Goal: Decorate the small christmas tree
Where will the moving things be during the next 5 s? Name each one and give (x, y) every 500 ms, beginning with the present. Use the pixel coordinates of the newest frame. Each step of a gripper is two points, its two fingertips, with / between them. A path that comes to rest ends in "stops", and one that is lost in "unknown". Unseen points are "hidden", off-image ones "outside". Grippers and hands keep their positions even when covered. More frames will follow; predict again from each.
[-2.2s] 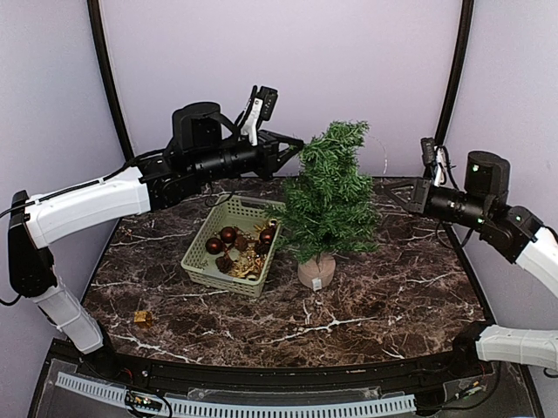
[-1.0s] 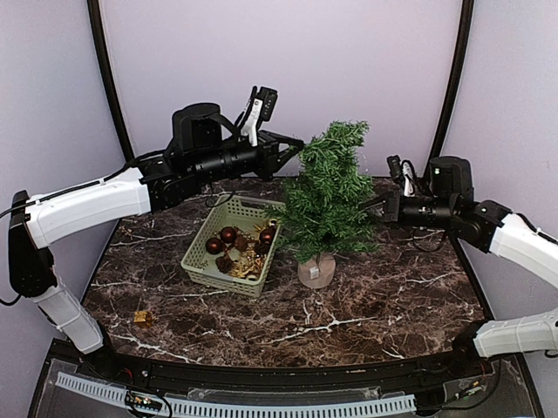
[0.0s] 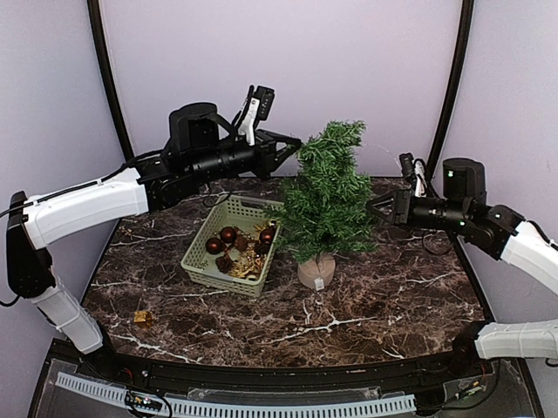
thin wire string lights: (382, 152) (397, 142) (396, 139) (397, 137) (394, 145) (389, 146) (376, 153) (366, 163) (359, 173) stops
left gripper: (301, 141)/(301, 144) (299, 141)/(299, 144) (300, 141)/(300, 144) (292, 141)/(292, 145) (280, 150)/(280, 153) (272, 161)/(272, 164) (269, 164)/(269, 167) (272, 167)/(272, 170) (280, 171)/(280, 174) (291, 184)/(291, 188) (295, 187)/(295, 191)
right gripper: (367, 203)/(367, 206) (381, 201)/(380, 204) (409, 179)/(408, 184) (422, 151)/(421, 156) (409, 134)/(409, 140) (395, 148)/(395, 153) (383, 170)/(383, 173) (369, 185)/(369, 188) (355, 196)/(355, 198) (348, 200)/(348, 202) (348, 200)/(348, 203)

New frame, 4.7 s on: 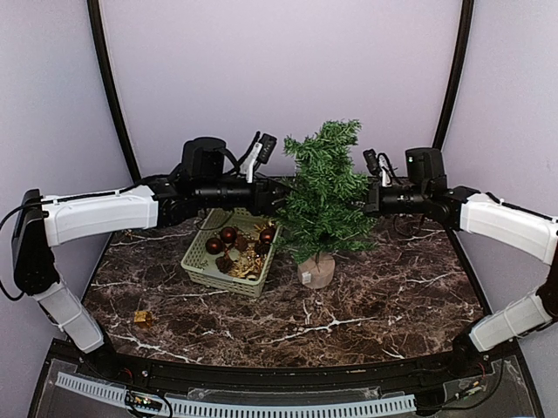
thin wire string lights: (357, 177) (365, 173) (377, 161) (382, 153) (383, 148) (379, 149) (378, 145) (377, 150) (374, 164) (370, 182) (366, 173)
left gripper: (295, 189)/(295, 193) (296, 186)/(296, 190) (293, 179)/(293, 182) (285, 170)/(285, 173) (276, 162)/(276, 165) (277, 170)/(277, 173) (284, 189)/(284, 192) (298, 201)/(297, 207) (311, 199)/(310, 208) (308, 187)/(308, 191) (312, 175)/(312, 179)
right gripper: (345, 201)/(345, 204) (349, 199)/(349, 202) (364, 200)/(364, 203) (385, 181)/(384, 184) (400, 164)/(399, 168) (396, 160)/(395, 163) (395, 155)/(393, 158) (392, 162)/(390, 166) (389, 178)/(388, 181) (379, 205)/(379, 207) (366, 208)/(366, 210)

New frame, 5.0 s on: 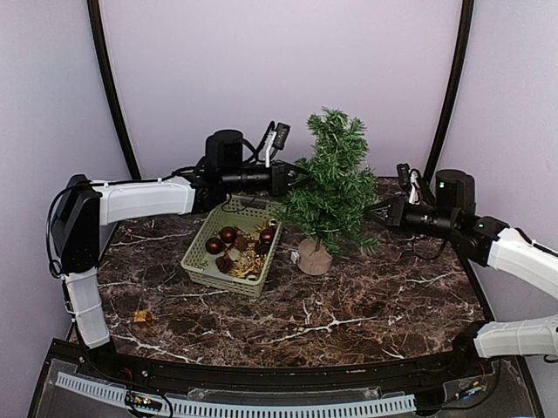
left gripper: (312, 174)/(312, 178) (307, 168)/(307, 175) (296, 152)/(296, 158) (298, 155)/(298, 158) (304, 165)/(304, 168) (305, 167)/(305, 171) (302, 162)/(302, 166) (292, 161)/(292, 165) (272, 169)/(272, 173) (236, 215)/(236, 218) (240, 226)/(239, 230)
right gripper: (364, 208)/(364, 211) (366, 200)/(366, 203) (371, 188)/(371, 191) (370, 187)/(370, 189) (363, 189)/(363, 192) (356, 195)/(356, 198) (361, 191)/(361, 194) (373, 183)/(372, 187) (389, 179)/(388, 182) (395, 191)/(394, 194) (395, 191)/(395, 195)

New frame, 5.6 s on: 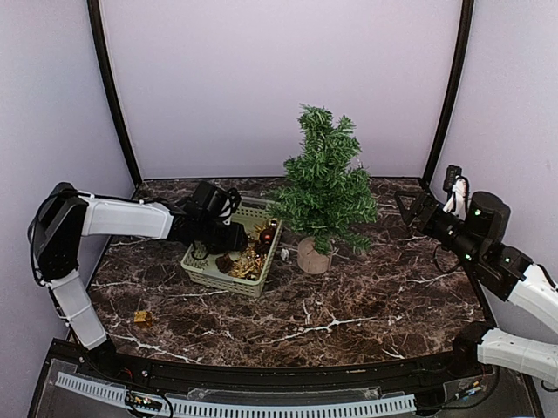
brown pine cone ornament: (241, 243) (239, 242) (237, 237) (237, 228) (240, 221) (242, 215) (246, 208) (254, 210) (252, 223) (252, 229) (251, 230)
left gripper: (245, 239)/(242, 244) (240, 236)/(238, 240) (234, 230)/(233, 233) (231, 219)/(230, 222) (236, 208)/(235, 211) (241, 198)/(240, 201) (244, 193)/(243, 195) (251, 193)/(250, 197) (252, 202)/(251, 206) (254, 207)/(253, 211) (254, 210)/(254, 213)
right gripper: (396, 192)/(395, 195) (397, 191)/(396, 195) (397, 188)/(397, 192) (379, 181)/(378, 187) (330, 192)/(330, 198) (284, 193)/(284, 199) (265, 192)/(265, 197) (266, 199)/(266, 206) (258, 209)/(258, 214) (253, 211)/(253, 215) (252, 214)/(252, 217)

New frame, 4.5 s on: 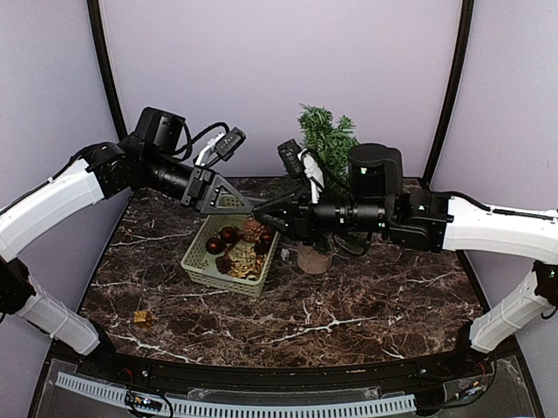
brown pine cone ornament: (252, 229) (251, 230) (247, 229) (245, 229) (246, 230) (252, 229) (247, 228) (250, 231) (241, 232) (249, 230) (258, 212)
left gripper: (254, 207)/(253, 211) (254, 210)/(254, 213) (254, 209)/(253, 213) (253, 209)/(252, 212) (250, 208)/(249, 211) (247, 210)/(246, 214) (247, 211)/(246, 214) (249, 212)/(248, 216) (249, 212)/(248, 216) (250, 211)/(248, 218) (233, 196)/(237, 211)
right gripper: (253, 211)/(253, 215) (252, 214)/(252, 218) (250, 216)/(250, 220) (250, 216)/(250, 221) (253, 214)/(253, 218) (257, 211)/(257, 214) (252, 219)/(252, 223) (246, 219)/(246, 224) (244, 219)/(244, 223) (252, 213)/(252, 217) (265, 201)/(265, 204)

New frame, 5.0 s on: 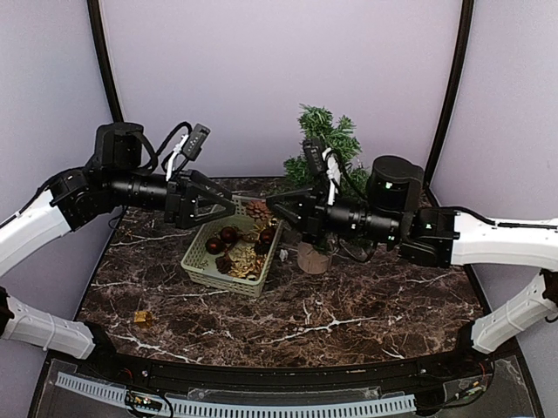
brown pine cone ornament: (259, 210) (278, 217) (277, 233) (276, 237) (276, 238) (276, 239) (276, 240) (275, 240) (274, 240) (274, 240) (281, 234)
left gripper: (232, 195)/(235, 210) (265, 204)/(264, 211) (287, 210)/(285, 215) (290, 211)/(289, 216) (289, 210)/(287, 216) stops
right gripper: (266, 199)/(266, 203) (286, 206)/(286, 210) (285, 220)/(285, 223) (283, 224)/(283, 227) (283, 223)/(283, 226) (283, 224)/(283, 227) (283, 225)/(283, 229) (282, 226)/(282, 229) (281, 226)/(281, 229) (280, 225)/(280, 228) (289, 220)/(289, 224)

